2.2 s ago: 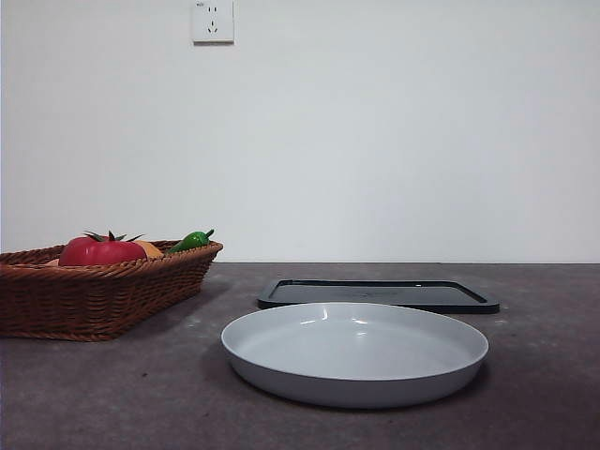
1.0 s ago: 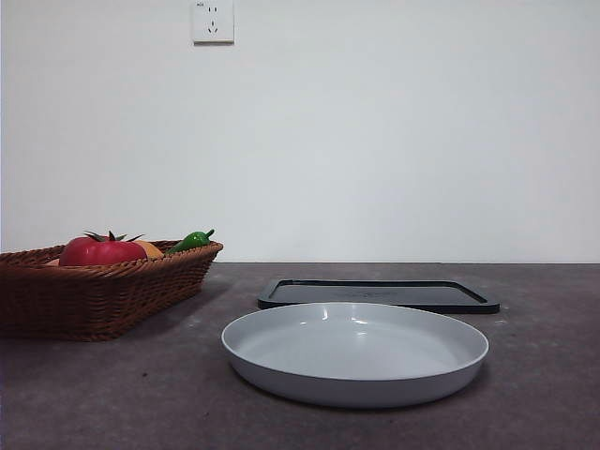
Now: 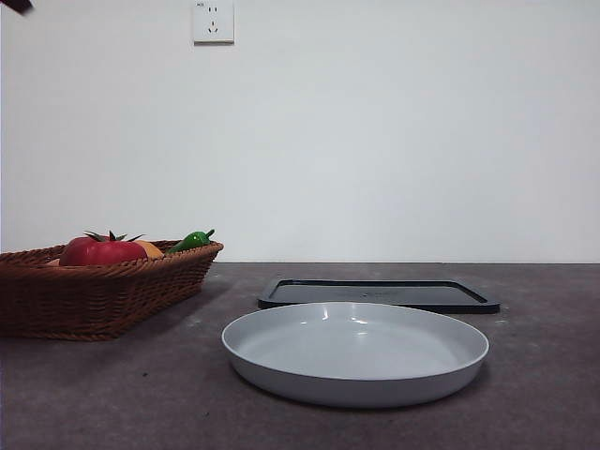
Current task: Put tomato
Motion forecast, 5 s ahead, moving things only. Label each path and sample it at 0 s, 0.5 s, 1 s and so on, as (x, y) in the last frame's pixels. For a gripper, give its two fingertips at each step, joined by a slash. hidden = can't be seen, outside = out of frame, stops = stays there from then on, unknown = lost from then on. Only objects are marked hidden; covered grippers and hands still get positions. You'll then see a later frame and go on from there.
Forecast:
red tomato: (103, 272) (103, 272) (103, 272) (103, 272) (119, 227) (220, 145) (323, 230) (339, 302) (342, 308) stops
left gripper: (0, 36)/(30, 11) (57, 156)/(114, 141) (76, 214)/(129, 208) (87, 251)/(140, 248) (102, 222)/(157, 215) (194, 145)/(251, 122) (297, 225)/(357, 204) (314, 289)/(381, 277) (304, 239)/(369, 209) (179, 155)/(243, 99) (45, 94)/(109, 16)

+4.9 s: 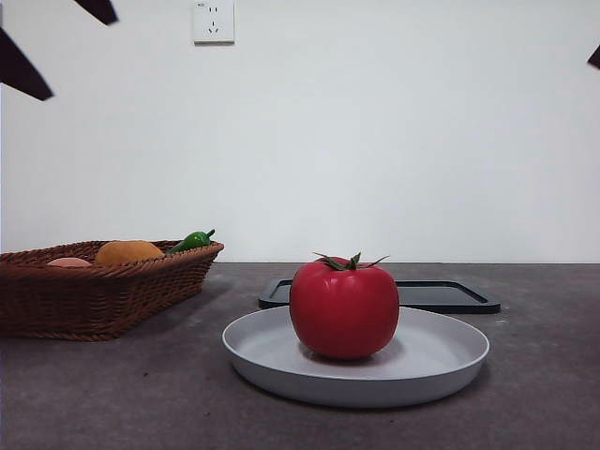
red tomato: (344, 308) (344, 308) (344, 308) (344, 308) (346, 308) (349, 235) (368, 219) (370, 266) stops
left gripper: (51, 97)/(115, 22) (33, 86)/(94, 3) (35, 85)/(96, 2) stops
right gripper: (530, 0)/(589, 64) (421, 64)/(473, 129) (315, 209)/(384, 235) (292, 266)/(364, 268) (302, 308)/(368, 297) (312, 237)/(373, 230) (338, 221)/(393, 216) (341, 270)/(395, 263) (341, 245)/(406, 243) (375, 120)/(440, 135) (445, 5)/(515, 43)

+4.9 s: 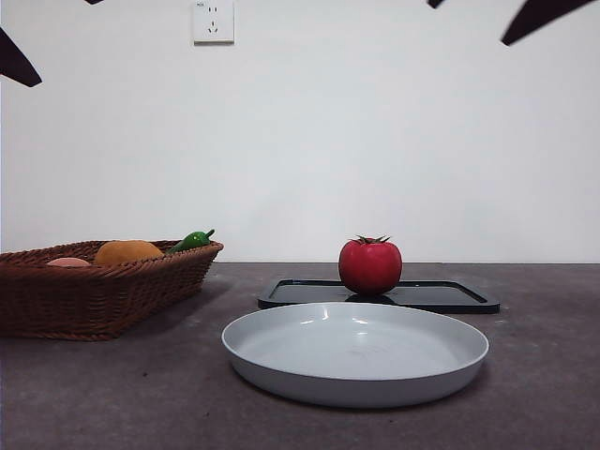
left gripper: (38, 83)/(98, 1) (38, 83)/(98, 1) (56, 57)/(77, 33) (60, 50)/(70, 41) (59, 22)/(68, 13) outside outside outside outside outside outside
right gripper: (432, 6)/(504, 42) (494, 1)/(556, 47) (524, 6)/(546, 26) (527, 6)/(538, 18) (527, 6)/(538, 18) (527, 6)/(538, 18) (527, 6)/(538, 18) (527, 6)/(538, 18) (527, 6)/(538, 18) (527, 6)/(538, 18) (548, 0)/(560, 5)

